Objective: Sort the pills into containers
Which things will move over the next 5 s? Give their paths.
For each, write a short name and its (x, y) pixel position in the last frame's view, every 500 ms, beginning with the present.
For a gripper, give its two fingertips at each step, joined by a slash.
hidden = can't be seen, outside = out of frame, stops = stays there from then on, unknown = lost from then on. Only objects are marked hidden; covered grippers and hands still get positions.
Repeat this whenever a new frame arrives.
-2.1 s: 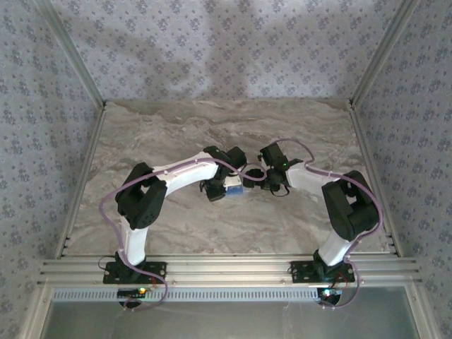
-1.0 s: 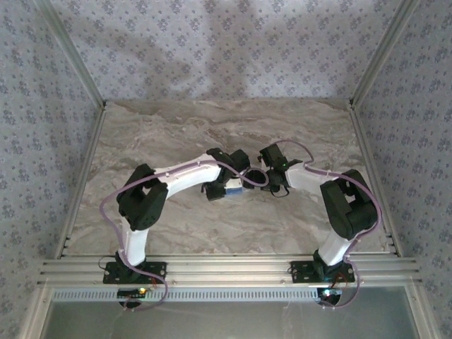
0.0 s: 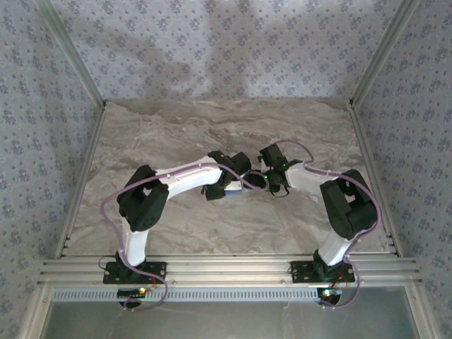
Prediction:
white pill bottle: hidden hidden hidden (214, 183) (215, 184) (216, 185) (215, 182) (214, 169) (215, 151) (214, 133) (216, 132)
robot's left gripper: (209, 184)/(211, 194) (208, 185)/(210, 195) (207, 182)/(210, 192) (204, 187)/(208, 197) (204, 189)/(209, 198) (206, 191)/(211, 199) (208, 187)/(214, 194) (210, 175)/(217, 181) (212, 150)/(220, 158) (212, 130)/(221, 139) (215, 130)/(224, 139)
robot's right gripper: (247, 184)/(262, 187) (247, 184)/(262, 187) (247, 184)/(262, 187) (247, 185)/(262, 187) (247, 184)/(262, 187) (247, 184)/(262, 187) (247, 184)/(262, 187) (245, 180)/(260, 182) (267, 162)/(283, 167) (279, 178)/(296, 181) (280, 182)/(294, 184)

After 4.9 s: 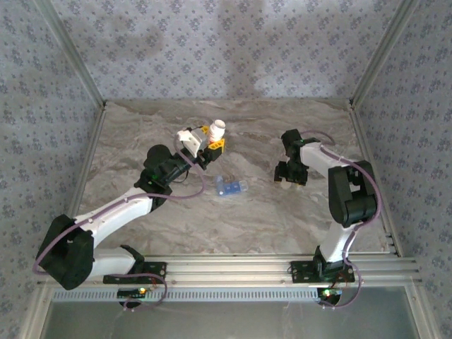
white pill bottle: (216, 132) (218, 134) (220, 136) (226, 142) (233, 150) (237, 150) (241, 148) (242, 150) (241, 153) (241, 155) (244, 152)
white bottle cap: (286, 183) (286, 183) (284, 176) (271, 138) (261, 135) (254, 137) (249, 141) (248, 145) (248, 148) (248, 151) (252, 148)
robot's left gripper: (215, 130)/(223, 139) (215, 131)/(224, 140) (219, 135)/(227, 144) (224, 140)/(231, 150) (231, 149)/(237, 158) (239, 143)/(244, 153) (241, 145)/(246, 155) (242, 147)/(247, 158) (243, 150)/(247, 160) (240, 154)/(245, 164) (247, 147)/(251, 157)
robot's right gripper: (280, 181)/(295, 183) (282, 183)/(292, 184) (280, 173)/(287, 174) (268, 136)/(276, 137) (259, 132)/(266, 132) (251, 138)/(258, 138) (247, 141)/(254, 141) (246, 145)/(252, 145) (245, 148)/(252, 149) (243, 150)/(250, 153) (241, 144)/(254, 151)

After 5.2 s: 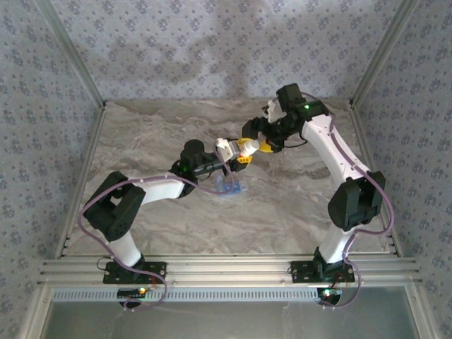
white bottle cap: (254, 145) (253, 145) (253, 143) (252, 143) (253, 144) (255, 146) (256, 149) (257, 144) (249, 139) stops
robot's right gripper: (242, 139)/(258, 148) (262, 122)/(277, 133) (252, 134)/(268, 136) (248, 139)/(261, 140) (248, 141)/(256, 142) (250, 145)/(257, 148) (250, 144)/(258, 149) (252, 130)/(267, 141) (257, 127)/(274, 133) (250, 137)/(266, 135) (244, 135)/(258, 133)

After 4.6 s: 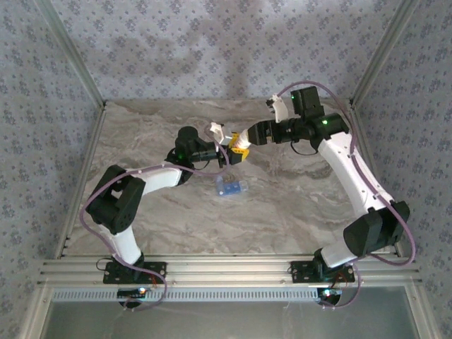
robot's right gripper: (248, 136)/(264, 134) (243, 136)/(258, 134) (244, 137)/(253, 136) (244, 140)/(254, 143) (244, 137)/(256, 142) (250, 127)/(266, 133) (246, 133)/(261, 133) (244, 137)/(257, 137) (245, 137)/(253, 138) (245, 137)/(254, 142) (253, 128)/(269, 137)

